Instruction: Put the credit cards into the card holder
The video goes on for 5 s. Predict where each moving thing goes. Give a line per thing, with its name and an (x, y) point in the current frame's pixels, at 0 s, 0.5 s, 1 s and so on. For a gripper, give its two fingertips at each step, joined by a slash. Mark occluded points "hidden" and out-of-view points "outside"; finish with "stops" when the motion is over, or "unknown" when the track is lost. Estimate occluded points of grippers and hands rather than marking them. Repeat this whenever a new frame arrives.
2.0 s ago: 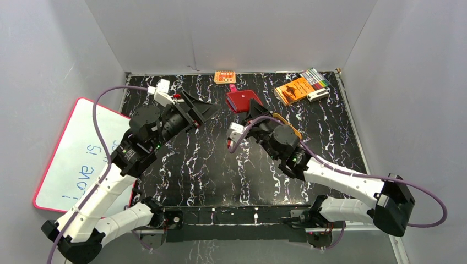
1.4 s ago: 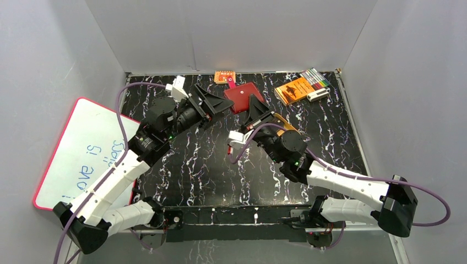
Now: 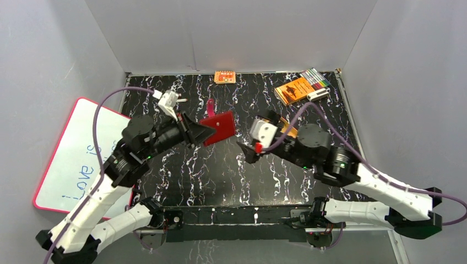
red leather card holder: (218, 128) (222, 167) (223, 168) (220, 167) (218, 167) (216, 156) (215, 128) (218, 120) (220, 119) (219, 121) (213, 128)
robot's left gripper: (214, 129)/(216, 130) (217, 166)/(218, 169) (217, 166)/(217, 170) (213, 165)/(212, 170) (214, 165)/(213, 169) (205, 137)/(212, 165) (197, 118)/(200, 125) (214, 116)/(213, 118) (219, 118)/(219, 120) (217, 122)/(217, 122) (202, 128)/(203, 128)
robot's right gripper: (236, 141)/(248, 114) (240, 181)/(241, 152) (227, 182)/(229, 159) (226, 179)/(229, 156) (223, 171)/(223, 167) (223, 160)/(224, 159) (222, 130)/(223, 129) (223, 127)/(223, 126) (225, 125)/(226, 125) (224, 130)/(227, 126) (245, 129)/(253, 122)

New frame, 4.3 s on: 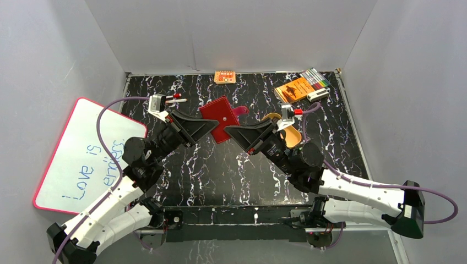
red leather card holder: (220, 119) (215, 126) (210, 132) (206, 138) (204, 140) (204, 140) (206, 136) (209, 131) (210, 129) (210, 126) (209, 125)
robot's left gripper: (219, 120)/(219, 120) (204, 123)/(204, 123) (205, 133)/(206, 134) (204, 137)/(205, 138) (202, 139)/(203, 140) (202, 140)/(203, 141) (201, 139)/(202, 140) (208, 131)/(209, 131) (208, 127)/(210, 128) stops
robot's right gripper: (225, 125)/(226, 125) (241, 130)/(249, 123) (228, 135)/(236, 129) (232, 133)/(238, 128) (232, 132)/(235, 130) (230, 134)/(231, 133) (229, 133)/(229, 133) (221, 135)/(221, 135) (222, 130)/(222, 130) (219, 127)/(219, 127) (215, 126)/(215, 126)

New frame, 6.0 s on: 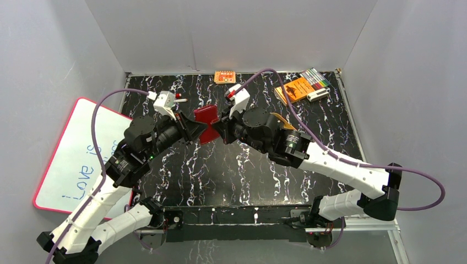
red leather card holder: (208, 124) (208, 123) (209, 121) (210, 120) (206, 126) (206, 143) (208, 146) (210, 148) (213, 147) (220, 142) (220, 142)
robot's left gripper: (206, 124)/(208, 125) (208, 124)/(210, 124) (209, 122)/(211, 123) (210, 120)/(211, 121) (204, 126)/(205, 127) (206, 147)/(207, 149) (210, 152)/(209, 154) (211, 151)/(211, 153) (213, 146)/(212, 157) (217, 151)/(216, 160) (217, 152)/(216, 160)
robot's right gripper: (212, 125)/(212, 125) (213, 124)/(213, 124) (213, 123)/(213, 123) (213, 121)/(213, 121) (204, 140)/(216, 128) (231, 162)/(235, 144) (221, 168)/(223, 151) (216, 165)/(216, 160) (216, 159)/(217, 157) (221, 154)/(222, 152) (222, 153)/(223, 151)

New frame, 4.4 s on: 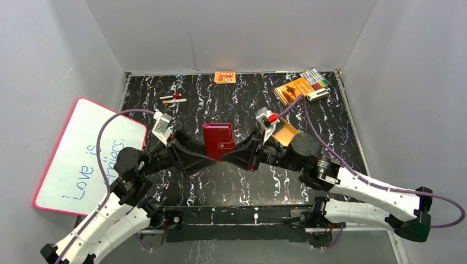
red leather card holder: (220, 142) (220, 141) (216, 145) (214, 150) (213, 152) (213, 153) (213, 153) (212, 153) (210, 153) (209, 153) (216, 152)
robot's left gripper: (217, 151)/(216, 160) (217, 152)/(216, 160) (218, 152)/(217, 157) (215, 158)/(215, 159) (216, 160)/(216, 162) (216, 160)/(216, 162) (215, 161)/(215, 163) (214, 161)/(214, 163) (212, 161)/(212, 163) (212, 161)/(211, 163) (211, 152)/(213, 163)
robot's right gripper: (221, 154)/(222, 152) (222, 153)/(223, 151) (218, 157)/(219, 155) (223, 166)/(226, 155) (217, 159)/(222, 143) (212, 157)/(217, 144) (210, 156)/(214, 147) (212, 156)/(217, 144) (221, 160)/(224, 147) (216, 162)/(218, 153) (216, 156)/(216, 156)

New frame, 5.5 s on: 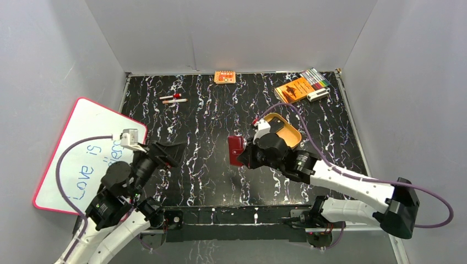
red leather card holder: (236, 151) (235, 154) (233, 157) stops
robot's left gripper: (170, 142)/(187, 141) (174, 142)/(196, 144) (182, 143)/(202, 148) (184, 144)/(204, 149) stops
robot's right gripper: (240, 157)/(240, 157) (247, 162)/(247, 162) (241, 163)/(241, 163) (232, 162)/(232, 162) (230, 161)/(230, 161) (229, 160)/(232, 162) (230, 161)/(236, 164) (237, 161)/(244, 164) (237, 154)/(241, 155) (233, 155)/(235, 155) (232, 151)/(239, 152)

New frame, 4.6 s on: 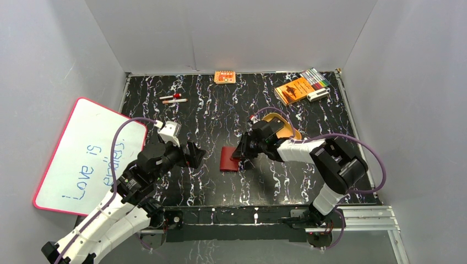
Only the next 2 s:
robot's left gripper: (185, 145)/(205, 150) (185, 145)/(205, 150) (186, 151)/(207, 147) (178, 124)/(200, 117) (158, 106)/(185, 104)
robot's right gripper: (233, 155)/(235, 155) (233, 147)/(240, 148) (257, 141)/(277, 144) (258, 106)/(283, 105) (308, 89)/(336, 90)

